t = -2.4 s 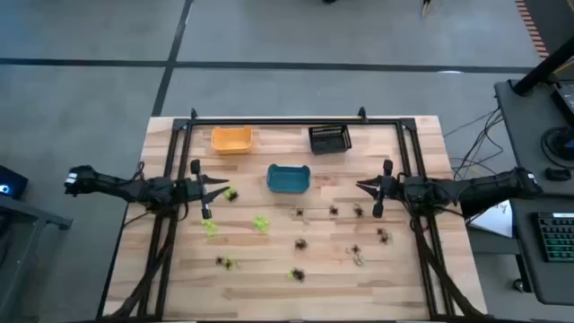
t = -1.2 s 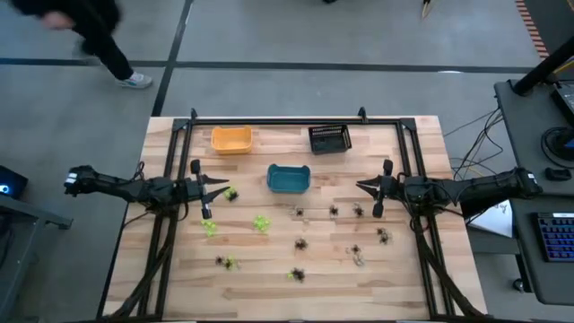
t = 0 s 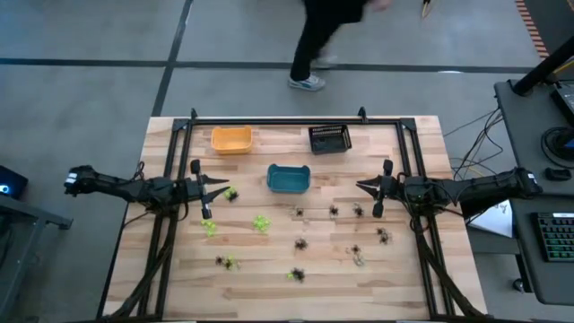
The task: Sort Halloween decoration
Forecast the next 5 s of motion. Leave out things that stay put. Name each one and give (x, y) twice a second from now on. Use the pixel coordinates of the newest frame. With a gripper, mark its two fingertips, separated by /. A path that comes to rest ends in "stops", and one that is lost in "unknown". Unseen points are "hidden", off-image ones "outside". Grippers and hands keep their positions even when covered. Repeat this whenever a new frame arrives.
robot's left gripper: (229, 182)/(230, 187) (229, 183)/(230, 187) (223, 174)/(223, 178) (225, 173)/(225, 176) (237, 179)/(238, 181) (242, 187)/(242, 190) (240, 191)/(240, 195) (255, 199)/(254, 203) (257, 198)/(257, 203) (256, 198)/(256, 203) (251, 194)/(251, 198)
robot's right gripper: (356, 187)/(356, 185) (355, 186)/(356, 185) (353, 181)/(353, 181) (350, 183)/(350, 182) (347, 183)/(348, 182) (337, 181)/(338, 180) (336, 186)/(336, 185) (327, 197)/(327, 196) (321, 207)/(321, 205) (317, 211)/(317, 210) (311, 215)/(311, 208)

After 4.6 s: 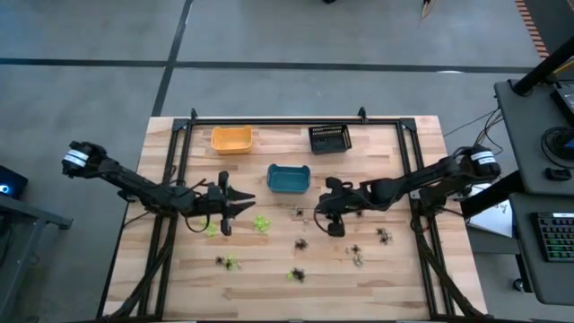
robot's right gripper: (315, 212)/(315, 210) (308, 217)/(308, 210) (305, 223)/(305, 215) (307, 223)/(306, 216) (307, 222)/(307, 219) (307, 220)/(307, 220) (304, 213)/(304, 213) (309, 213)/(309, 213) (299, 229)/(299, 221) (300, 234)/(299, 225) (301, 234)/(300, 227)

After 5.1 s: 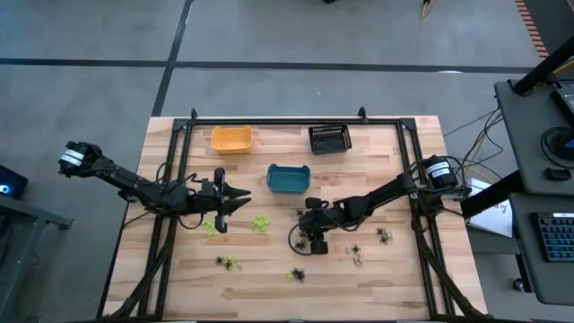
robot's left gripper: (251, 194)/(251, 199) (251, 194)/(251, 199) (251, 194)/(251, 199) (249, 185)/(250, 190) (254, 173)/(255, 175) (252, 168)/(253, 170) (255, 159)/(255, 161) (251, 162)/(252, 164) (234, 178)/(235, 180) (230, 200)/(230, 202) (233, 208)/(233, 210)
robot's right gripper: (301, 234)/(300, 227) (300, 229)/(300, 229) (298, 218)/(298, 218) (313, 161)/(313, 161) (330, 134)/(330, 134) (338, 140)/(338, 140) (328, 138)/(328, 138) (326, 139)/(328, 133) (322, 136)/(324, 130) (317, 142)/(319, 135) (317, 162)/(318, 155)

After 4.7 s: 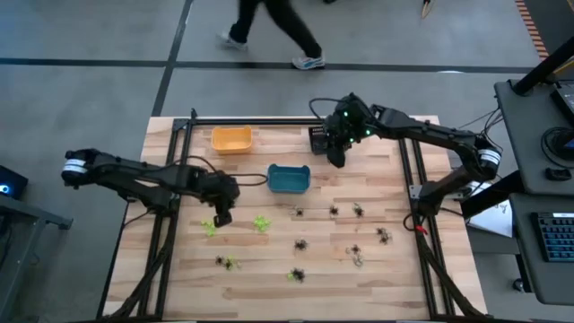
robot's left gripper: (234, 205)/(234, 207) (233, 206)/(233, 209) (228, 195)/(230, 201) (228, 196)/(231, 201) (229, 198)/(230, 201) (229, 202)/(229, 202) (238, 200)/(238, 200) (251, 188)/(251, 188) (250, 157)/(250, 157) (224, 135)/(224, 135) (225, 136)/(225, 136)
robot's right gripper: (317, 152)/(318, 145) (318, 164)/(319, 157) stops

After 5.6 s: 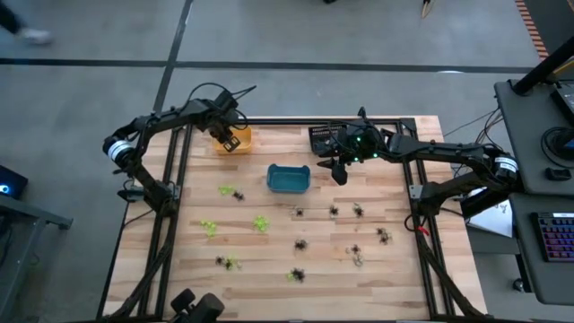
robot's left gripper: (224, 135)/(226, 138) (232, 138)/(235, 142) (250, 166)/(251, 170) (259, 207)/(259, 213) (257, 223)/(256, 228) (250, 222)/(250, 231) (254, 217)/(254, 227) (254, 217)/(254, 226) (254, 221)/(254, 223) (252, 222)/(252, 223) (258, 219)/(258, 219)
robot's right gripper: (317, 164)/(318, 157) (317, 164)/(318, 157) (317, 171)/(318, 165) (325, 206)/(324, 199) (325, 231)/(324, 223) (327, 232)/(328, 223) (317, 238)/(317, 230) (317, 236)/(316, 228) (316, 236)/(316, 228) (317, 236)/(316, 228) (313, 232)/(314, 224)

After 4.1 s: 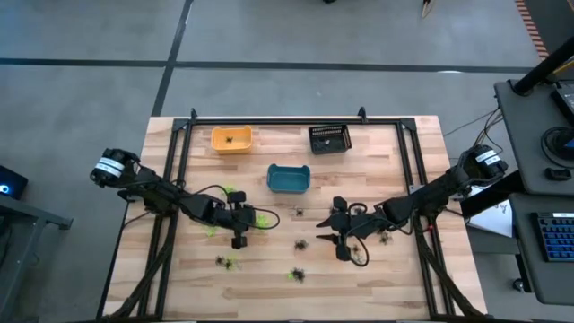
green toy spider: (260, 222) (263, 220) (267, 219) (274, 219) (283, 220) (286, 219) (286, 218) hidden hidden hidden hidden
robot's left gripper: (254, 221)/(254, 222) (253, 222)/(253, 222) (262, 219)/(262, 219) (276, 219)/(276, 219) (284, 221)/(284, 221) (286, 221)/(286, 221) (286, 219)/(286, 219) (278, 210)/(278, 217) (258, 206)/(260, 214) stops
robot's right gripper: (316, 236)/(316, 228) (317, 236)/(316, 228) (310, 231)/(310, 222) (296, 221)/(297, 212) (288, 222)/(288, 213) (288, 220)/(287, 214) (287, 216)/(287, 216) (287, 198)/(287, 198) (292, 173)/(292, 173) (290, 175)/(290, 175) (288, 180)/(289, 174)

